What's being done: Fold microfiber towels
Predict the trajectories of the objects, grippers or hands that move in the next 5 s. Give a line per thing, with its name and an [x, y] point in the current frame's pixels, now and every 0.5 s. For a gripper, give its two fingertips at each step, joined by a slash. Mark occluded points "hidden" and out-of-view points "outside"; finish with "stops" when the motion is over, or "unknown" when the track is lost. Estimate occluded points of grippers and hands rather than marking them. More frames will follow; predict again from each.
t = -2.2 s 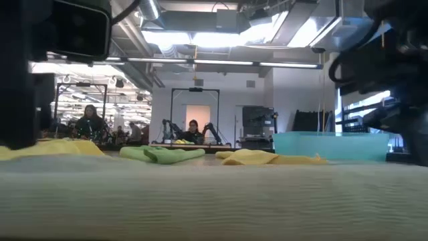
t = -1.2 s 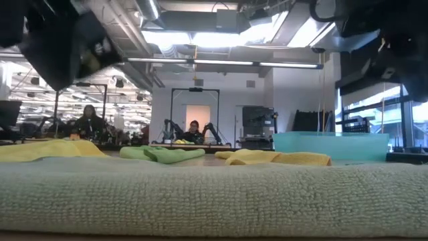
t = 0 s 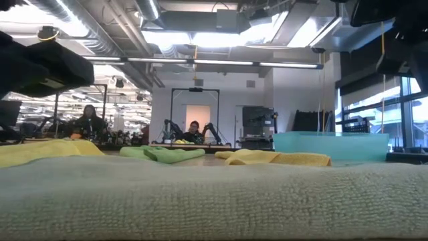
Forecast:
pale green microfiber towel: [214, 199] [217, 197] [213, 190] [205, 175] [204, 156] [210, 140] [205, 135] [212, 129] [221, 123] [231, 117] [234, 116]
robot's left gripper: outside outside outside outside [114, 62]/[114, 62] [124, 33]/[124, 33] [115, 28]/[115, 28] outside [171, 9]/[171, 9] outside outside
robot's right gripper: outside outside/[427, 66] outside/[418, 65] outside/[352, 4] outside outside/[216, 35] outside/[181, 42] outside outside outside/[208, 19] outside/[180, 16]

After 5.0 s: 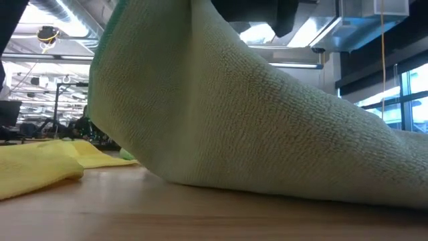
pale green microfiber towel: [234, 116] [241, 114] [239, 112] [238, 111] [243, 105] [253, 96] [257, 91] [257, 89] [256, 87] [250, 88] [263, 90]
robot's left gripper: outside outside outside outside outside outside [103, 54]/[56, 29] [118, 39]/[80, 18] [114, 86]/[85, 84] [112, 88]/[92, 85] [87, 58]/[86, 58]
robot's right gripper: outside/[180, 16] outside/[165, 21] [151, 4]/[153, 9] outside outside outside outside outside outside outside outside

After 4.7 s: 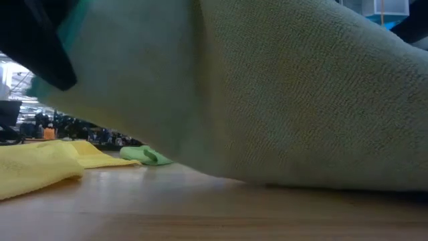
pale green microfiber towel: [247, 88] [274, 90] [304, 90] [314, 84] [301, 86] [319, 98] [337, 111] [355, 126] [367, 143] [368, 149] [370, 155]
robot's left gripper: [85, 89]/[74, 87] [100, 47]/[100, 47] [148, 40]/[148, 40] outside outside [143, 1]/[143, 1] outside outside [369, 54]/[369, 54] [392, 56]/[392, 56] [417, 58]/[417, 58]

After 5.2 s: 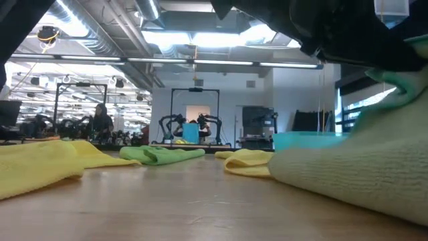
pale green microfiber towel: [371, 159] [368, 177] stops
robot's left gripper: [418, 63]/[418, 63] [422, 64]/[427, 62] [354, 107]/[359, 107] [335, 102]/[338, 89] outside outside outside outside stops

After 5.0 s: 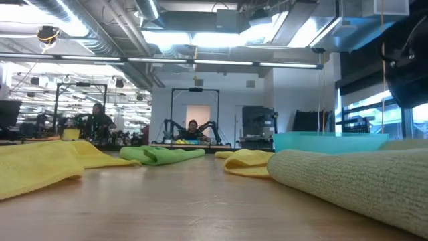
pale green microfiber towel: [366, 179] [368, 170] [364, 178] [362, 181] [362, 181] [362, 181] [362, 181] [362, 181] [364, 181] [366, 181] [370, 179]
robot's left gripper: outside outside outside outside outside outside outside [287, 109]/[312, 76] [269, 159]/[310, 127] [300, 190]/[340, 160] [302, 182]/[329, 162]
robot's right gripper: outside [423, 123]/[423, 123] outside [397, 139]/[398, 146] [383, 65]/[379, 78] outside/[424, 38] [410, 6]/[383, 48] outside/[424, 28] outside outside outside

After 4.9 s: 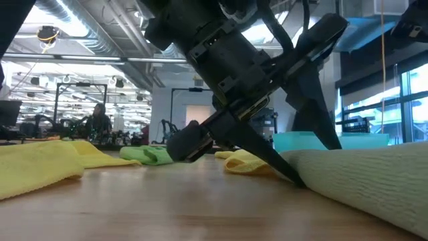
pale green microfiber towel: [369, 181] [375, 170] [379, 144] [373, 124] [362, 115] [351, 107] [354, 97] [311, 87] [301, 106] [311, 125] [321, 133]
robot's left gripper: [301, 184]/[333, 159] [317, 166]/[318, 166] [359, 93]/[359, 93] [348, 59]/[348, 59] [356, 45]/[356, 44] [332, 38]/[332, 38] [246, 25]/[251, 18] outside outside stops
robot's right gripper: outside outside [423, 6]/[388, 36] [390, 43]/[348, 77] [423, 50]/[364, 105] [399, 83]/[396, 86] [353, 57]/[352, 58] [293, 65]/[293, 65] [285, 91]/[285, 91] [308, 125]/[308, 126] [318, 136]/[319, 136]

